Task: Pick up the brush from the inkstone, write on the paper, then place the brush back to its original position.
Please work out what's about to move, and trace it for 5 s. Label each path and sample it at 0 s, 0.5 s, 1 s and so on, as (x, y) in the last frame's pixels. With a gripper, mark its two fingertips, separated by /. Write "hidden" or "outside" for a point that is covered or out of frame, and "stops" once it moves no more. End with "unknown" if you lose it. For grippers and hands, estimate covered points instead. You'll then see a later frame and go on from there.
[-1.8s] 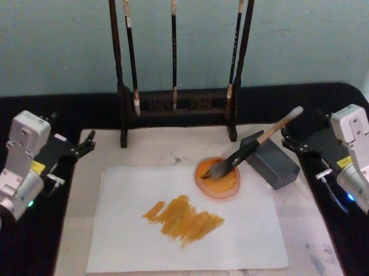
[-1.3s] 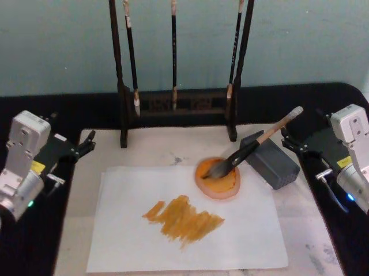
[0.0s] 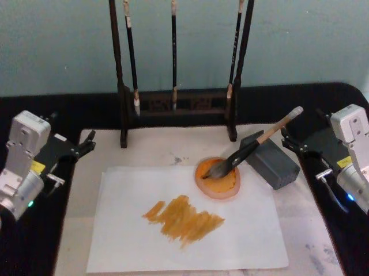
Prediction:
robot's right gripper: (283, 128)/(316, 109) (284, 124)/(317, 109) (301, 131)/(324, 136) (299, 123)/(310, 139) (284, 113)/(295, 130) (276, 105)/(287, 121) (276, 104)/(287, 120) (277, 106)/(285, 117) (281, 111)/(283, 115) stops

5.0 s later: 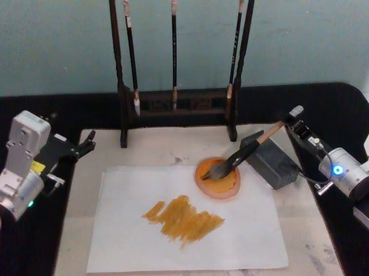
large wooden-handled calligraphy brush: (250, 147) (251, 138) (253, 129) (249, 137) (242, 155) (238, 170) (247, 173) (255, 168) (243, 169) (233, 177) (240, 174)
robot's right gripper: (281, 112)/(283, 114) (284, 104)/(286, 107) (282, 85)/(284, 88) (259, 85)/(263, 85) (244, 108)/(249, 105) (233, 122)/(237, 118) (246, 125)/(251, 121) (258, 119)/(263, 115) (242, 117)/(247, 113) (225, 132)/(230, 128) (242, 125)/(247, 122)

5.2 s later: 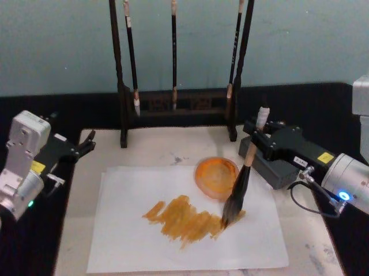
large wooden-handled calligraphy brush: (244, 170) (240, 168) (236, 157) (240, 143) (251, 131) (254, 132) (254, 141) (253, 147) stops
robot's right gripper: (246, 122)/(251, 119) (246, 117)/(251, 114) (242, 112)/(246, 109) (260, 72)/(263, 72) (288, 81)/(288, 84) (287, 101)/(288, 104) (283, 108)/(284, 111) (282, 109)/(284, 112) (280, 107)/(282, 111) (278, 106)/(280, 110) (277, 104)/(281, 111)

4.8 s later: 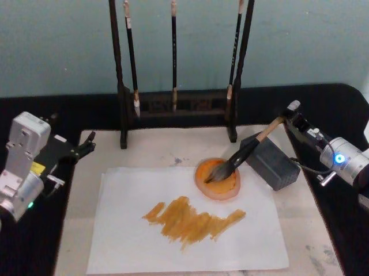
robot's right gripper: (278, 106)/(281, 110) (275, 101)/(282, 113) (273, 99)/(285, 117) (286, 105)/(298, 124) (288, 96)/(312, 104) (263, 102)/(298, 92) (255, 123)/(289, 109) (249, 147)/(282, 134) (248, 153)/(282, 139) stops

